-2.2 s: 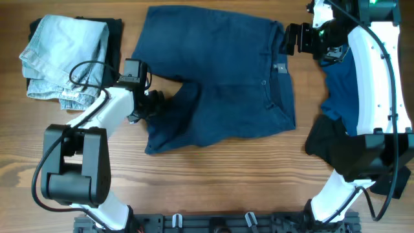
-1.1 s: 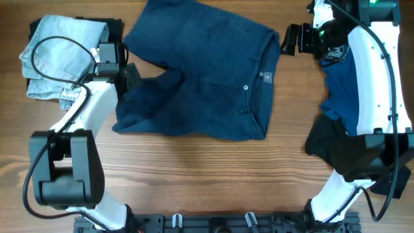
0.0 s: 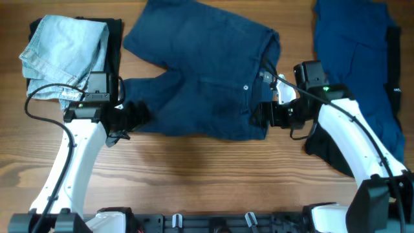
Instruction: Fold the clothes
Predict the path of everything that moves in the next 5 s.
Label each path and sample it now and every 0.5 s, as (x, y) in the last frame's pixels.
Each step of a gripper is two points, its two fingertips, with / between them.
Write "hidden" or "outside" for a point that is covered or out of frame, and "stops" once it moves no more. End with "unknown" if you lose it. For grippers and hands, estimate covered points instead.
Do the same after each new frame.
dark blue shorts: (204, 72) (204, 72) (206, 72) (208, 72) (209, 73) (210, 74) (211, 75) (211, 75) (211, 75) (213, 77) (215, 91)
robot's left gripper: (121, 133)/(148, 116) (103, 134)/(129, 114) (105, 137)/(131, 116) (109, 146)/(135, 127) (115, 144)/(140, 127) (132, 148)/(152, 137) (138, 148)/(154, 141) (133, 138)/(151, 131) (129, 129)/(142, 125) (143, 127)/(143, 127) (134, 114)/(135, 114)
robot's right gripper: (250, 119)/(272, 120) (249, 125)/(262, 126) (248, 127)/(248, 127) (255, 125)/(255, 125) (269, 125)/(269, 125) (269, 125)/(269, 125) (269, 125)/(269, 125) (269, 125)/(269, 125) (269, 125)/(269, 125) (270, 129)/(270, 129) (279, 135)/(279, 135)

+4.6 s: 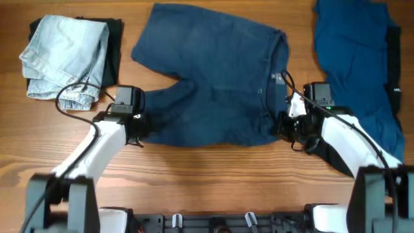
dark blue shorts: (213, 78) (215, 94) (216, 107) (219, 102) (221, 98) (223, 96) (225, 95) stops
robot's left gripper: (143, 130)/(143, 130) (132, 114)/(132, 114) (131, 91)/(131, 91) (144, 66)/(144, 66) (145, 67)/(145, 67) (144, 67)/(151, 64) (127, 75)/(155, 66) (124, 77)/(155, 70) (140, 85)/(168, 81) (144, 87)/(171, 83) (139, 86)/(164, 81)
robot's right gripper: (270, 131)/(270, 131) (282, 139)/(283, 139) (297, 122)/(297, 122) (292, 98)/(292, 98) (287, 84)/(287, 84) (291, 87)/(291, 87) (287, 84)/(311, 100) (282, 90)/(308, 104) (282, 103)/(307, 119) (281, 100)/(305, 114) (279, 88)/(299, 98)

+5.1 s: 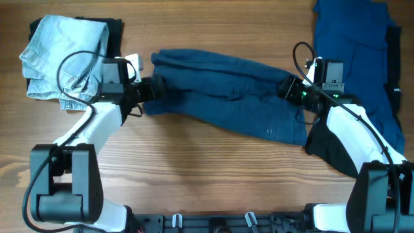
dark blue shorts: (226, 95) (226, 95) (226, 95) (226, 95) (225, 93) (223, 94) (215, 90) (207, 84) (198, 78) (196, 74) (205, 74)
robot's left gripper: (142, 86)/(168, 82) (149, 79)/(175, 77) (169, 85)/(169, 85) (166, 86)/(166, 86) (166, 85)/(166, 85) (166, 86)/(166, 86) (165, 86)/(165, 86) (168, 86)/(168, 86) (170, 86)/(170, 86) (170, 88)/(170, 88) (177, 87)/(177, 87)
robot's right gripper: (277, 84)/(297, 93) (276, 94)/(296, 104) (282, 102)/(296, 112) (285, 103)/(305, 118) (285, 99)/(298, 108) (283, 107)/(284, 107) (268, 77)/(268, 77) (224, 65)/(225, 65) (205, 51)/(205, 51) (187, 55)/(188, 55) (221, 55)/(222, 55)

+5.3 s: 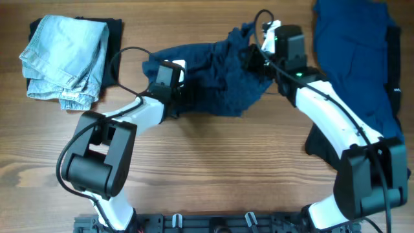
dark blue shorts: (210, 74) (228, 74) (233, 75) (220, 77) (207, 78) (212, 81) (237, 85) (240, 88) (225, 84) (210, 80) (199, 80)
robot's left gripper: (190, 90)/(190, 90) (190, 89)/(190, 89) (185, 84)/(186, 84) (184, 85)/(184, 85) (184, 85)/(184, 85) (176, 86)/(176, 86) (176, 84)/(176, 84) (173, 84)/(173, 84) stops
robot's right gripper: (239, 53)/(240, 53) (273, 52)/(273, 52) (289, 54)/(290, 55) (233, 55)/(234, 55) (204, 62)/(205, 62) (258, 60)/(259, 60) (291, 71)/(291, 71) (293, 76)/(293, 76) (283, 71)/(283, 71) (197, 57)/(197, 57) (171, 57)/(195, 57)

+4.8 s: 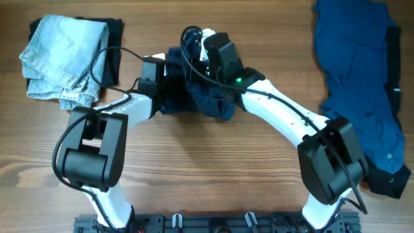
dark blue shorts: (201, 79) (197, 82) (197, 83) (197, 83) (197, 83) (197, 83) (194, 85) (189, 88) (186, 90) stops
robot's left gripper: (173, 82)/(173, 82) (166, 86)/(166, 86) (136, 70)/(136, 70) (182, 87)/(185, 87) (166, 92)/(186, 93) (175, 100)/(178, 100) (151, 110)/(151, 110) (139, 96)/(166, 84) (113, 59)/(138, 41) (116, 73)/(140, 54) (129, 79)/(153, 61)
robot's right gripper: (184, 63)/(185, 63) (169, 54)/(195, 55) (202, 56)/(227, 60) (233, 66)/(258, 72) (233, 67)/(258, 72) (232, 66)/(258, 71) (232, 65)/(258, 70) (227, 60)/(251, 55) (191, 72)/(210, 55) (179, 79)/(198, 65) (188, 64)/(211, 68)

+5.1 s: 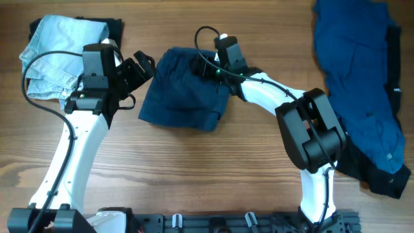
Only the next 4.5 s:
dark blue shorts: (186, 90) (188, 89) (189, 89) (190, 89) (190, 83) (188, 68) (188, 68) (188, 68) (188, 68) (192, 65)
robot's left gripper: (129, 79)/(153, 61) (147, 81)/(173, 67) (180, 107)/(207, 110) (185, 126)/(186, 126) (175, 101)/(176, 101) (126, 54)/(135, 50) (140, 67)/(166, 62) (159, 86)/(186, 82) (153, 93)/(177, 80) (163, 88)/(183, 75)
robot's right gripper: (193, 61)/(217, 66) (233, 43)/(258, 53) (304, 11)/(326, 30) (293, 15)/(314, 31) (292, 15)/(314, 32) (292, 16)/(314, 32) (292, 18)/(313, 35) (289, 19)/(311, 35) stops

